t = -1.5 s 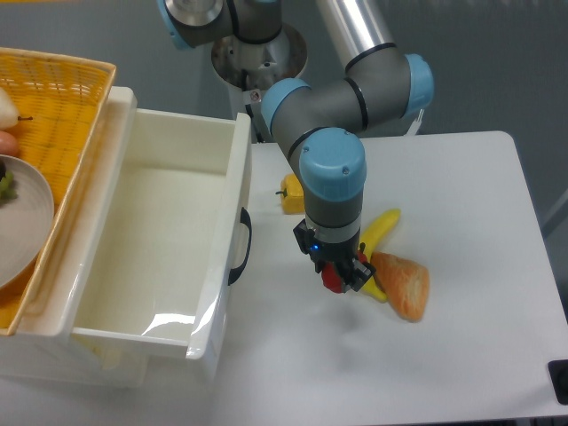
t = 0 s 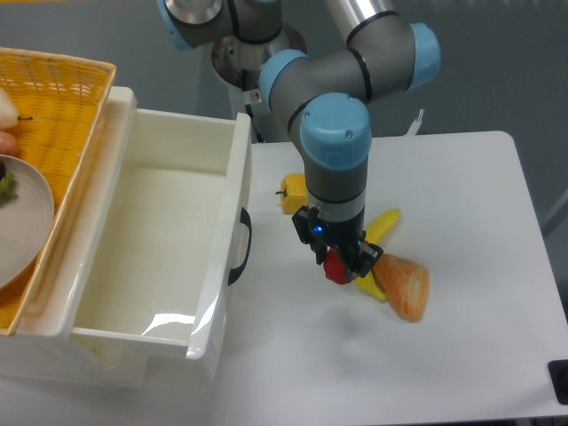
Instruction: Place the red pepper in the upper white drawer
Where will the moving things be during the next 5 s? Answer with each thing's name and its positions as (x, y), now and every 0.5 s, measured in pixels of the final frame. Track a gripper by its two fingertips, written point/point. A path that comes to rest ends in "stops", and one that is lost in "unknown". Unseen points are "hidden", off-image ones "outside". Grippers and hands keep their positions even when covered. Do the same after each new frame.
red pepper: (342, 264) (333, 260) (326, 251) (307, 236) (285, 217) (245, 201) (208, 196) (183, 196) (170, 199) (161, 204) (158, 206)
gripper: (345, 274)/(329, 264) (336, 273)/(318, 266) (332, 262)/(312, 258) (312, 252)/(290, 248) (293, 230)/(270, 226) (248, 212)/(225, 206) (205, 210)/(184, 203) (183, 212)/(162, 204) (174, 213)/(153, 205) (164, 218)/(143, 209) (162, 219)/(141, 210)

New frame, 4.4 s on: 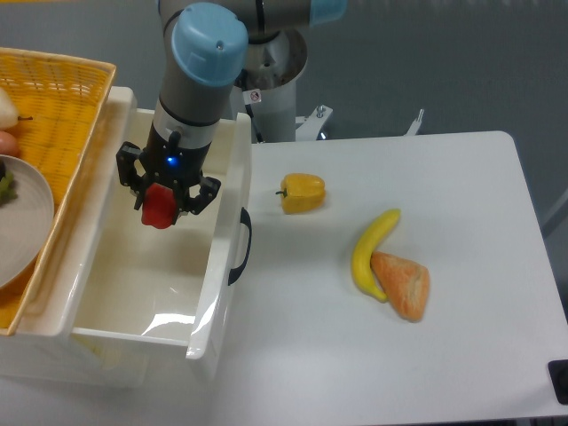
red pepper: (162, 203) (158, 205) (157, 209) (158, 214) (159, 217) (159, 218) (165, 229) (168, 239) stops
gripper: (165, 218)/(144, 210) (163, 218)/(141, 209) (161, 224)/(140, 215) (162, 228)/(141, 219) (163, 230)/(142, 221) (163, 231)/(142, 222) (170, 232)/(135, 217) (175, 231)/(130, 212) (175, 230)/(130, 210) (177, 222)/(131, 202) (202, 219)/(155, 199)

